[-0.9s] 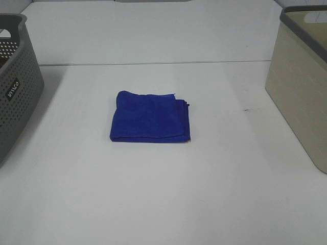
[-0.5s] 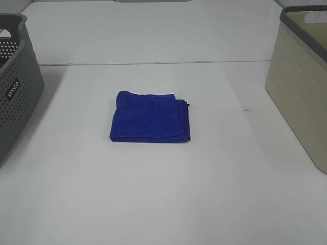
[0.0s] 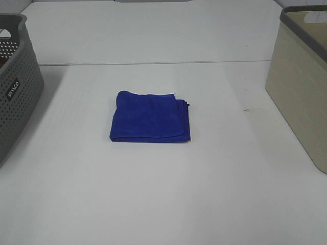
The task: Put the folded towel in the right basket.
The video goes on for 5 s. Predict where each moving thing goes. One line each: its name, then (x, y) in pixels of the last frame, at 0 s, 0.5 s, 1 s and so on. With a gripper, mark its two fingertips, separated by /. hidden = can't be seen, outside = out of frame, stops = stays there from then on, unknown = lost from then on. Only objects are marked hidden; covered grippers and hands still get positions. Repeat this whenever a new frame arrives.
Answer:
folded blue towel: (150, 117) (150, 117) (150, 117) (150, 117) (150, 117) (150, 117) (150, 117) (150, 117) (150, 117) (150, 117) (141, 110)
black robot gripper: outside outside outside outside outside outside outside (227, 32)/(274, 54) (166, 93)/(202, 110) (177, 100)/(210, 117) (159, 93)/(181, 105)

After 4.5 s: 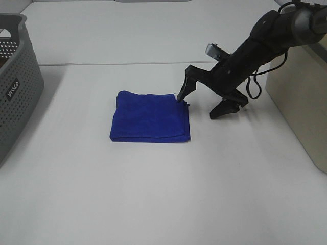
folded blue towel: (150, 117) (140, 109) (130, 101) hidden hidden hidden hidden hidden hidden hidden hidden
black robot gripper: (178, 101)/(211, 118) (157, 93)/(179, 104) (137, 85)/(147, 90) outside outside outside outside (307, 16)/(326, 28) outside outside outside

